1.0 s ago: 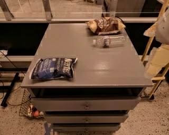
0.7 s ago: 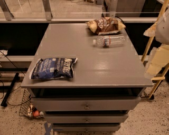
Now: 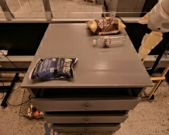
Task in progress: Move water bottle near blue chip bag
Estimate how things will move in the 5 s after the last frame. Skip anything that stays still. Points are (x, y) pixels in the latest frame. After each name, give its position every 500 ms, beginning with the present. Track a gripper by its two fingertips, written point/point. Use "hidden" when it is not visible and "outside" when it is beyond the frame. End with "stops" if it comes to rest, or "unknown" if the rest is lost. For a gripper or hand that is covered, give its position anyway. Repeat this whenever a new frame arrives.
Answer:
clear plastic water bottle: (109, 41) (109, 41) (109, 41) (109, 41) (109, 41) (109, 41) (107, 40) (105, 38) (102, 35) (98, 35) (93, 39)
robot gripper with yellow fingers: (141, 57)/(139, 22) (131, 51)/(130, 18) (123, 48)/(124, 18) (118, 47)/(119, 20) (113, 49)/(114, 23) (110, 47)/(110, 32) (107, 45)/(108, 36) (105, 43)/(105, 33) (102, 40)/(103, 30) (98, 41)/(99, 30) (94, 44)/(94, 33)

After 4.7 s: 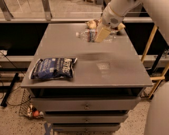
clear plastic water bottle: (97, 36) (92, 40) (87, 45) (82, 49) (78, 54) (78, 53) (77, 53) (78, 51) (78, 50) stops
robot gripper with yellow fingers: (97, 41)/(98, 31) (92, 45)/(93, 35) (87, 50)/(88, 39) (83, 54)/(84, 44) (78, 59)/(79, 49) (78, 59)/(79, 48) (78, 59)/(79, 48) (78, 62)/(79, 43) (78, 64)/(79, 40) (79, 64)/(80, 39) (80, 63)/(82, 36)

